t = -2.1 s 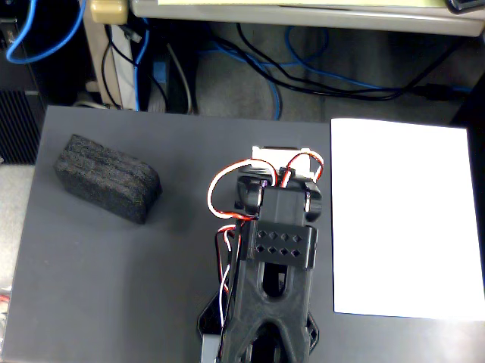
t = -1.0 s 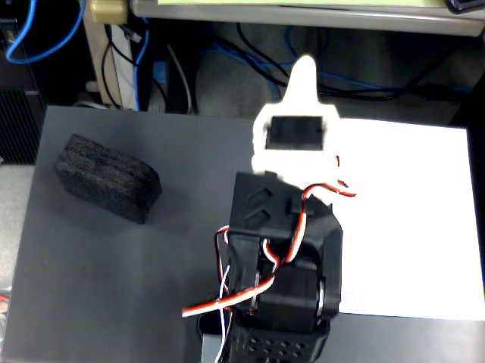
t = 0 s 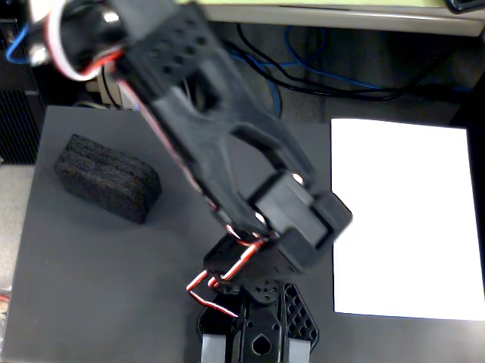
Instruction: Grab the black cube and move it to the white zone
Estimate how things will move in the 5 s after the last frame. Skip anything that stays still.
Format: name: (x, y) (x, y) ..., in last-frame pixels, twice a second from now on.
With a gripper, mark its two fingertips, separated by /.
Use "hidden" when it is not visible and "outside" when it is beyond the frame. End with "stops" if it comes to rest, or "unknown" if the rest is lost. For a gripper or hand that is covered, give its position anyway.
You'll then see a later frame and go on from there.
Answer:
black foam block: (108, 178) (108, 178) (108, 178) (108, 178) (108, 178) (108, 178) (120, 166) (111, 123) hidden hidden hidden
white robot gripper: (67, 50)/(79, 45) (77, 123)/(115, 92) (61, 150)/(126, 101) (55, 186)/(121, 129) (58, 191)/(124, 135) (72, 211)/(135, 154) (103, 183)/(135, 154) (80, 125)/(121, 98) (243, 62)/(259, 77) (403, 99)/(383, 98) (462, 153)/(438, 119)

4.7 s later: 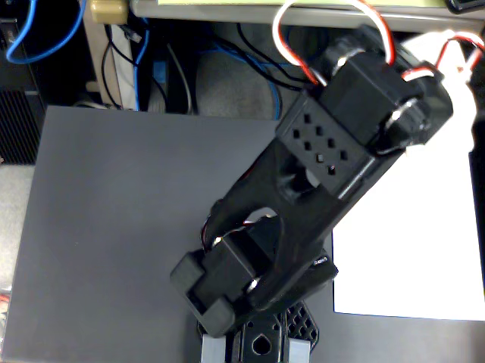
black foam block: hidden (449, 156) (447, 167) (445, 187) (443, 202) stops
white robot gripper: (453, 132)/(421, 105) (467, 167)/(449, 128) (468, 187)/(459, 145) (459, 195)/(455, 158) (452, 190)/(452, 156) (455, 129)/(452, 98) (410, 116)/(407, 98) (353, 116)/(350, 113) (301, 115)/(300, 124) (270, 114)/(270, 123) (257, 165)/(258, 172)

